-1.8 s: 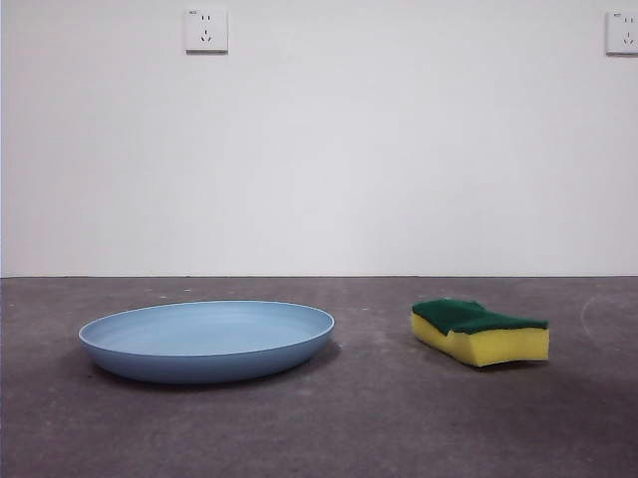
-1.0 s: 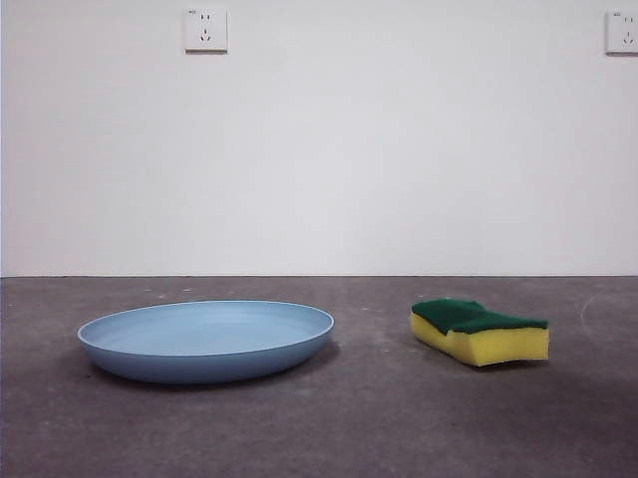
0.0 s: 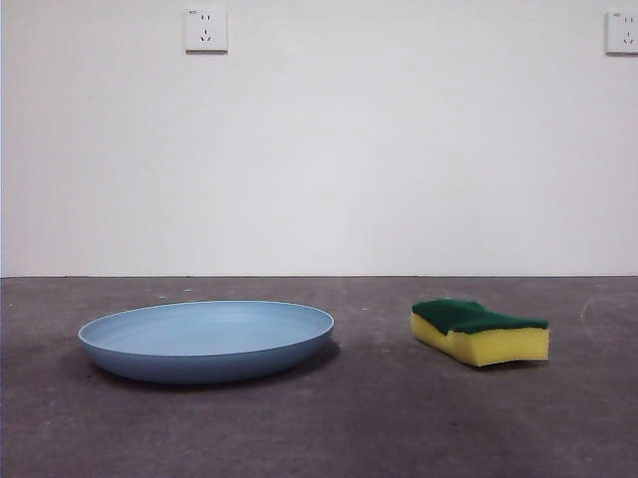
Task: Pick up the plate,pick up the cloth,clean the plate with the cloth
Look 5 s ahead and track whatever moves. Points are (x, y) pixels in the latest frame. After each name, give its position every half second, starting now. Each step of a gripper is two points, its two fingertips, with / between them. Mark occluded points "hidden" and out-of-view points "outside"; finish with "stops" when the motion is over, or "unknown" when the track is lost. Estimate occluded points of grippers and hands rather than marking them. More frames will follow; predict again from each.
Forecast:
blue plate: (206, 341) (206, 341) (206, 341) (206, 341) (206, 341) (206, 341) (210, 338) (200, 279) (180, 209) (164, 189) (201, 182)
yellow and green sponge: (478, 333) (478, 333) (478, 333) (478, 333) (478, 333) (478, 333) (478, 333) (478, 333) (478, 333) (480, 332) (409, 223)
left gripper: outside outside (65, 148)/(13, 177) (113, 224)/(60, 245) (135, 318)/(83, 334) (135, 335)/(99, 341) (129, 330)/(115, 332) (119, 256)/(109, 257) (100, 180)/(90, 180) (85, 156)/(75, 155) (117, 148)/(107, 147)
right gripper: outside outside (537, 97)/(608, 141) (532, 94)/(615, 146) (533, 97)/(617, 149) (533, 97)/(617, 149) (537, 107)/(622, 157) (487, 168)/(565, 194) (448, 276)/(517, 276) (457, 338)/(490, 328) (397, 233)/(409, 225)

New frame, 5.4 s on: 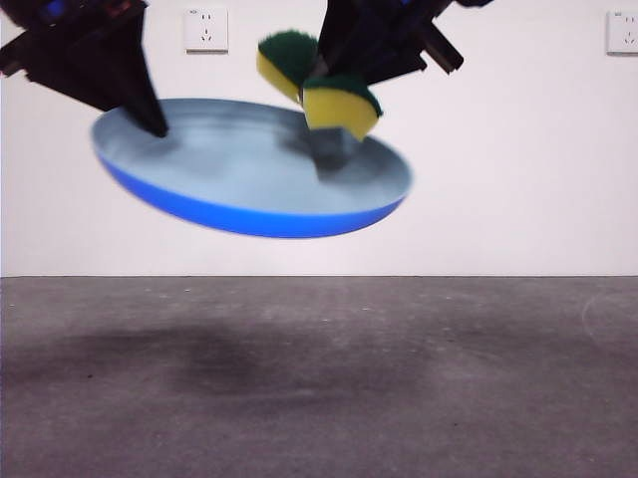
blue plate: (252, 167) (317, 118) (300, 148) (303, 148) (290, 154) (259, 174) (205, 292) (211, 339) stops
yellow and green sponge: (318, 86) (254, 112) (369, 136) (336, 125) (384, 164) (329, 145) (424, 43) (485, 2) (464, 157) (446, 320) (451, 332)
left gripper: (162, 135)/(153, 134) (219, 94)/(209, 94) (204, 112)/(194, 111) (205, 114)/(195, 113) (196, 117)/(186, 116) (171, 138)/(161, 138) (130, 247)/(121, 247) (145, 309)/(111, 308) (148, 128)/(69, 147) (105, 23)/(23, 63) (84, 36)/(13, 64)
right gripper: (307, 94)/(318, 89) (247, 114)/(257, 108) (359, 145)/(370, 139) (328, 132)/(339, 127) (376, 171)/(387, 164) (324, 147)/(335, 141) (413, 46)/(423, 41) outside (453, 163)/(465, 157) (428, 322)/(459, 315) (412, 283)/(489, 277)

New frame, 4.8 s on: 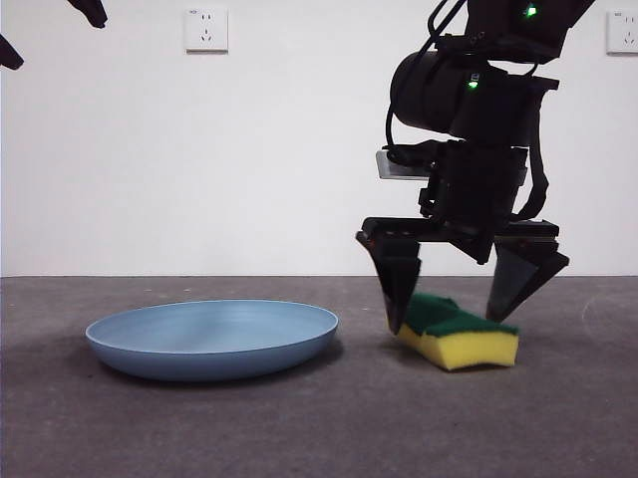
left gripper: (102, 26)/(19, 67) (53, 52)/(4, 58) (24, 5)/(17, 7) outside outside outside outside outside outside outside outside
right gripper: (395, 333)/(492, 322) (442, 197)/(485, 200) (481, 64)/(486, 67) (487, 94)/(491, 99) (487, 94)/(491, 99) (487, 94)/(491, 99) (487, 94)/(491, 99) (487, 94)/(491, 99) (551, 45)/(555, 50) (634, 42)/(636, 46) outside

